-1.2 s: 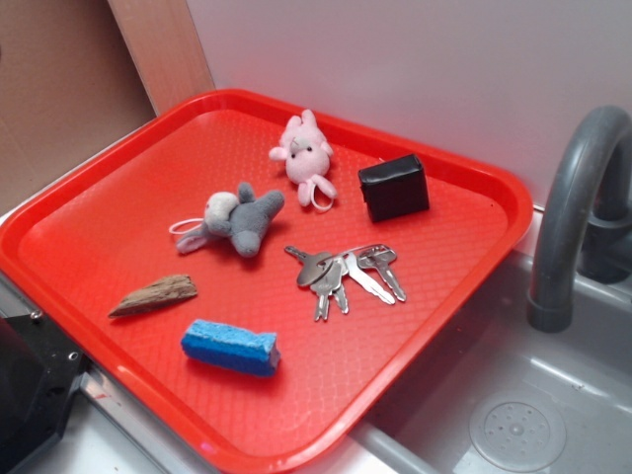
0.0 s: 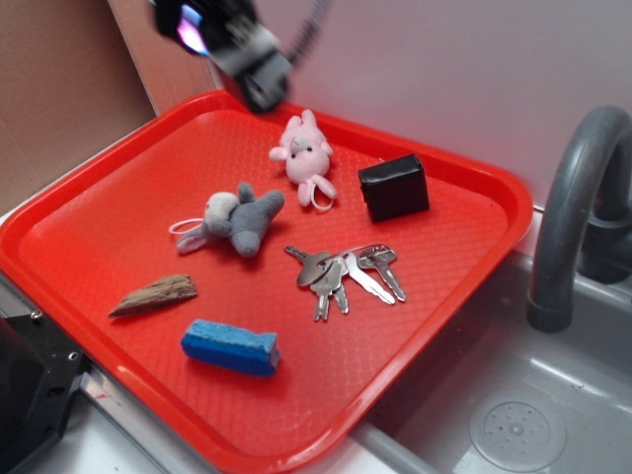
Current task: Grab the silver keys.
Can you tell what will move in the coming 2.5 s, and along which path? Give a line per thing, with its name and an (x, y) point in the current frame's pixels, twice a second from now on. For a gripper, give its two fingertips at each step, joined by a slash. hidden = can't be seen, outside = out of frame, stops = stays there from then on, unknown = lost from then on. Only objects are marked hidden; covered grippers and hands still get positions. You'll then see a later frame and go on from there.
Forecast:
bunch of silver keys: (345, 276) (345, 276) (345, 276) (349, 261) (356, 234) (361, 213)
black robot gripper: (259, 109)/(163, 32) (306, 200)/(221, 117) (354, 291)/(280, 203) (368, 296)/(311, 224) (360, 244)/(325, 203) (354, 201)/(336, 186)

